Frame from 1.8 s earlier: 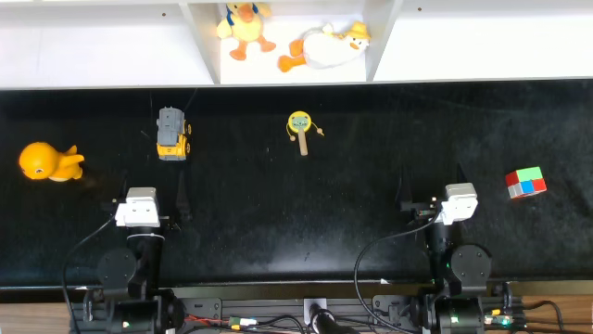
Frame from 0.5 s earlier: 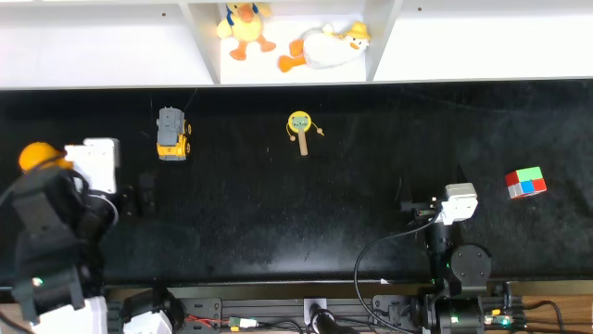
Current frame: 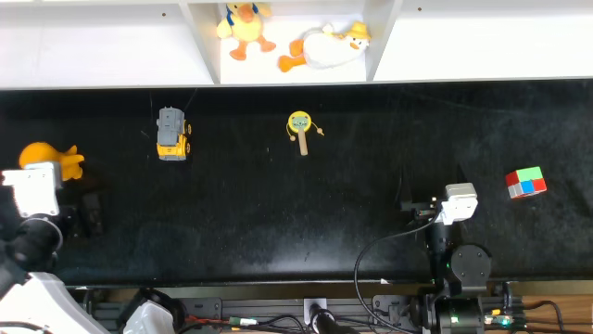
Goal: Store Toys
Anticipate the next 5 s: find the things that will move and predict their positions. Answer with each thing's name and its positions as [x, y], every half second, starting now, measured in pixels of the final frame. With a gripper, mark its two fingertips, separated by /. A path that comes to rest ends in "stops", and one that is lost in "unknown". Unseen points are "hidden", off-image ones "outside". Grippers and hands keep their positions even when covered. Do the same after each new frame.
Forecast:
orange dinosaur toy: [50, 162] [50, 162] [50, 162] [50, 162] [50, 162] [50, 162] [46, 141] [41, 119] [38, 91] [41, 66] [47, 62]
robot's left gripper: [53, 196]/[105, 191] outside/[52, 189] [7, 178]/[56, 174] [10, 168]/[59, 165] [10, 177]/[58, 172] [8, 174]/[56, 169] [25, 165]/[33, 164] [16, 149]/[18, 149] [25, 96]/[27, 96] [33, 72]/[35, 72] [37, 64]/[39, 64]

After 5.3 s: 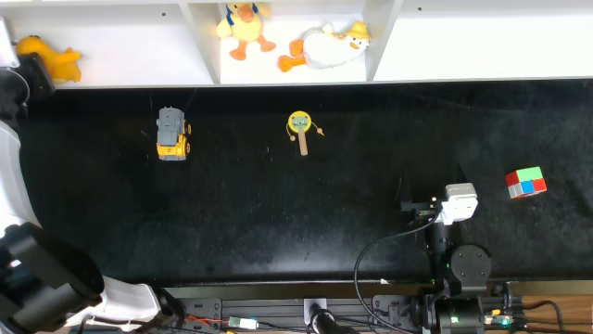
robot's left gripper: [36, 63]/[37, 63] [33, 59]/[34, 58] [35, 66]/[36, 66] [34, 59]/[35, 59] [43, 52]/[46, 52] [18, 54]/[67, 42] [15, 51]/[65, 39] [4, 82]/[57, 68] [52, 153]/[104, 138] [131, 156]/[176, 151] [150, 147]/[192, 142]

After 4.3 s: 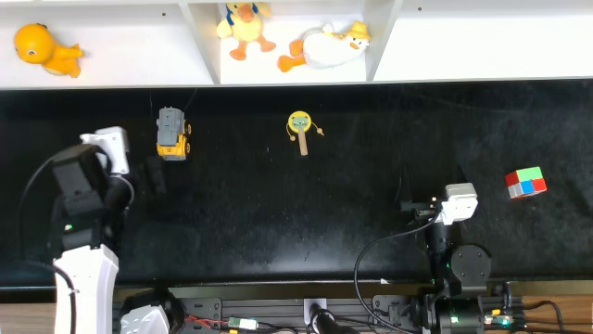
grey and yellow toy truck: [172, 135] [172, 135] [172, 135] [171, 133] [164, 123] [155, 101] [162, 64] [170, 49] stops
robot's left gripper: [113, 168]/[160, 159] [147, 149]/[189, 144] [157, 148]/[197, 145] [155, 139]/[185, 138] [157, 134]/[178, 133] [141, 106]/[164, 106] [145, 60]/[168, 61] [156, 45]/[178, 47] [146, 59]/[192, 60] [112, 116]/[163, 111] [139, 151]/[192, 156]

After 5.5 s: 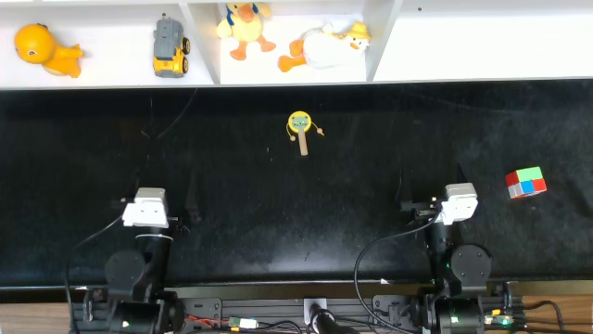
robot's right gripper: [405, 168]/[457, 164] [405, 168]/[457, 164] [405, 168]/[457, 164] [396, 172]/[445, 174] [342, 176]/[391, 173] [291, 153]/[338, 148] [286, 147]/[330, 148] [283, 144]/[325, 142] [287, 147]/[328, 142] [291, 148]/[320, 144] [305, 144]/[309, 144]

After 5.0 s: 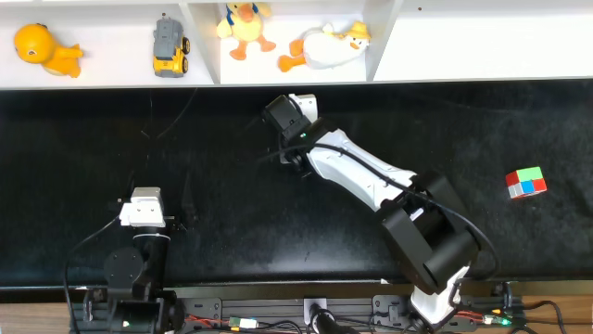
yellow rattle drum: hidden hidden [421, 112] [421, 84] [420, 53] [418, 40] stops
robot's right gripper: [305, 144]/[309, 144] [343, 149]/[347, 149] [412, 136]/[416, 136] [432, 110]/[437, 110] [420, 57]/[425, 56] [413, 58]/[433, 55] [394, 76]/[442, 66] [414, 188]/[465, 183] [405, 172]/[455, 167] [463, 186]/[516, 182] [515, 208]/[568, 204]

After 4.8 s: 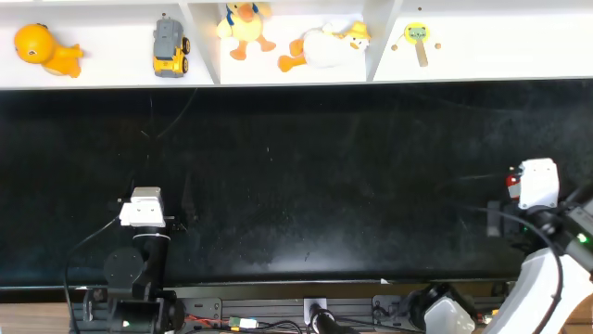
multicoloured puzzle cube: [526, 183] [526, 183] [526, 183] [526, 183] [526, 183] [526, 183] [528, 142] [525, 97] [512, 57] [504, 45] [502, 46]
robot's right gripper: [496, 210]/[550, 205] [509, 202]/[558, 199] [507, 189]/[551, 184] [509, 185]/[550, 181] [510, 188]/[549, 186] [517, 188]/[541, 187] [506, 171]/[529, 170] [521, 100]/[547, 96] [507, 61]/[532, 57] [495, 53]/[519, 49] [483, 59]/[530, 53]

